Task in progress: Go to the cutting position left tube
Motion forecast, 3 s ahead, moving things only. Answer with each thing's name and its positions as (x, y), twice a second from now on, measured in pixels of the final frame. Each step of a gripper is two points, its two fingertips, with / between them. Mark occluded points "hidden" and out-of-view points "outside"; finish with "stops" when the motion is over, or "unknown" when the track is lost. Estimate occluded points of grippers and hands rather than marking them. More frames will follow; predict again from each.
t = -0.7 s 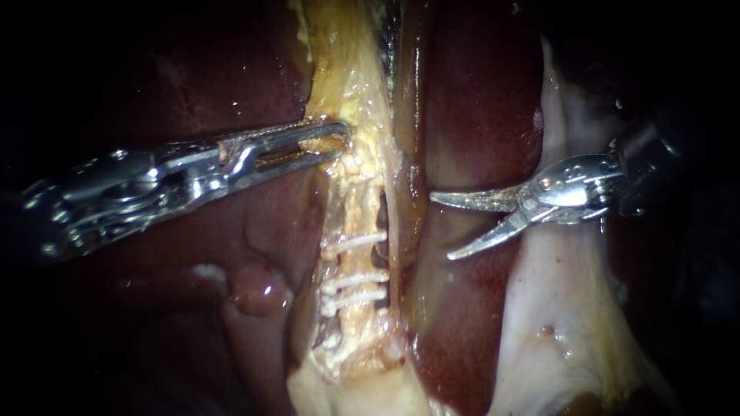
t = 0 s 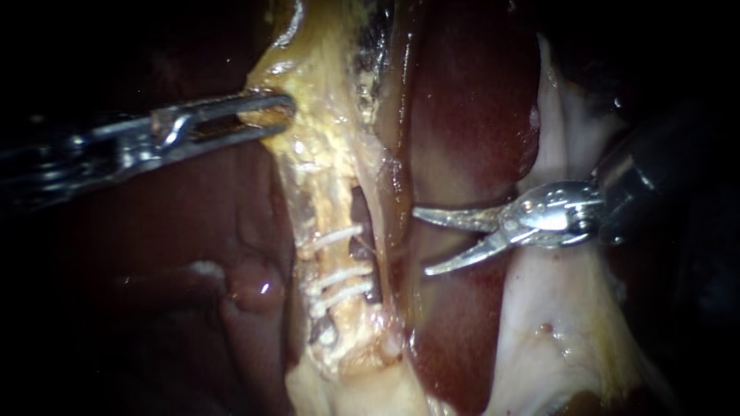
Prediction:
yellowish gallbladder with clipped tube: (328, 159) (308, 153) (308, 155) stops
left gripper: (293, 105)/(290, 117) (257, 97)/(254, 110) stops
right gripper: (413, 213)/(425, 272) (351, 236)/(357, 291) (339, 217)/(346, 270) (324, 239)/(314, 287) (312, 254)/(303, 304) (290, 255)/(276, 300) (268, 255)/(250, 297)

